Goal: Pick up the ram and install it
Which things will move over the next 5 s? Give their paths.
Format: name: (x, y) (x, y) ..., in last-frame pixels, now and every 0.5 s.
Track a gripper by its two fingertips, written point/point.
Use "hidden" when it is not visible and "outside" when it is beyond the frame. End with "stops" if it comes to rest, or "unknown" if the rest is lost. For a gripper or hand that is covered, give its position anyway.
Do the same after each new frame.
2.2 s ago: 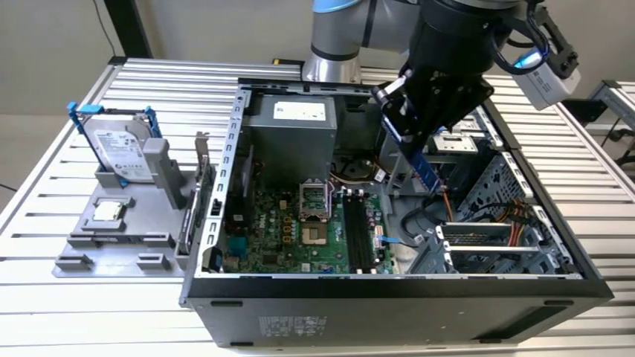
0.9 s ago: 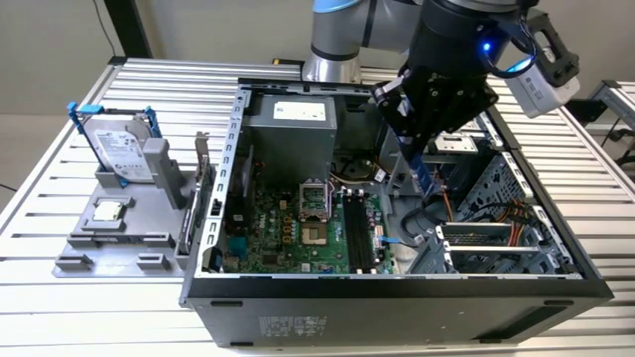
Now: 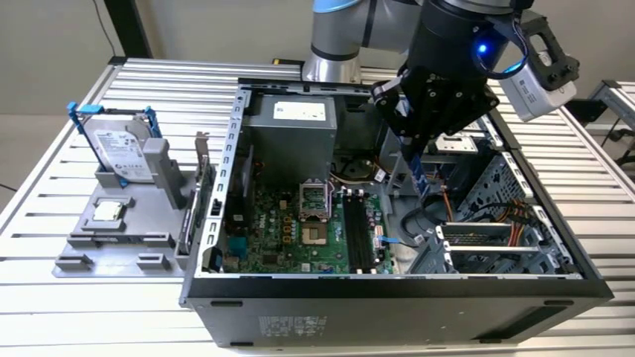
blue RAM stick: (412, 158) (412, 158) (412, 158) (412, 159) (411, 161) (411, 161) (410, 161) (409, 162) (408, 165) (406, 169) (405, 171)
gripper: (410, 155)/(410, 155) (410, 155)/(410, 155) (410, 155)/(410, 155) (409, 156)/(409, 156) (409, 157)/(409, 157) (409, 157)/(409, 157) (409, 157)/(409, 157) (409, 158)/(409, 158) (407, 161)/(407, 161) (406, 165)/(406, 165) (405, 167)/(405, 167)

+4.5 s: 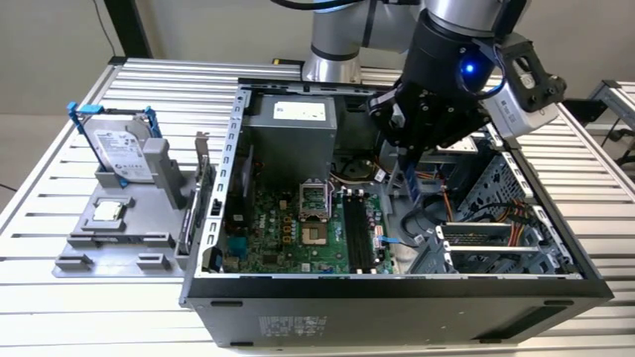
blue RAM stick: (406, 169) (405, 171) (405, 172) (405, 172) (403, 174) (402, 177) (401, 179) (398, 183) (396, 187) (393, 191) (391, 196)
gripper: (406, 165)/(406, 165) (405, 167)/(405, 167) (405, 168)/(405, 168) (405, 168)/(405, 168) (404, 169)/(404, 169) (403, 172)/(403, 172) (401, 176)/(401, 176) (399, 180)/(399, 180) (396, 184)/(396, 184) (393, 188)/(393, 188) (390, 191)/(390, 191)

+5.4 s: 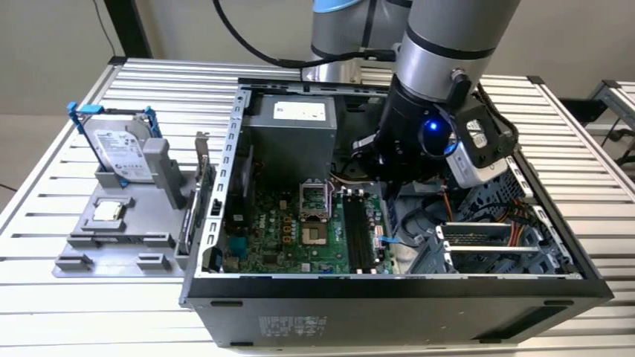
blue RAM stick: (389, 198) (387, 202) (385, 206) (384, 208) (383, 211) (381, 213) (380, 216) (379, 219) (378, 220) stops
gripper: (388, 195)/(388, 195) (387, 199)/(387, 199) (385, 202)/(385, 202) (384, 205)/(384, 205) (383, 208)/(383, 208) (382, 210)/(382, 210) (380, 213)/(380, 213) (379, 216)/(379, 216) stops

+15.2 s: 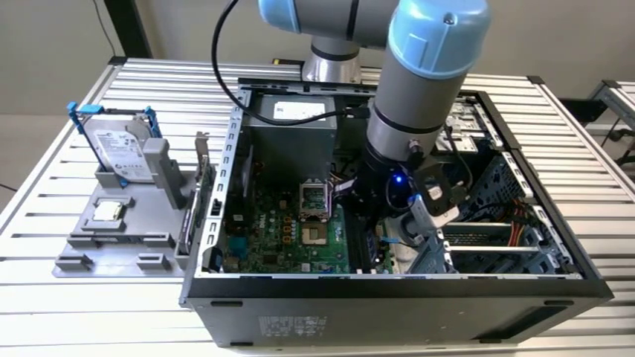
gripper: (369, 226)/(369, 226) (369, 226)/(369, 226) (370, 227)/(370, 227) (369, 228)/(369, 228) (369, 229)/(369, 229) (369, 229)/(369, 229) (369, 229)/(369, 229) (369, 229)/(369, 229) (369, 229)/(369, 229) (369, 229)/(369, 229) (397, 225)/(343, 224)

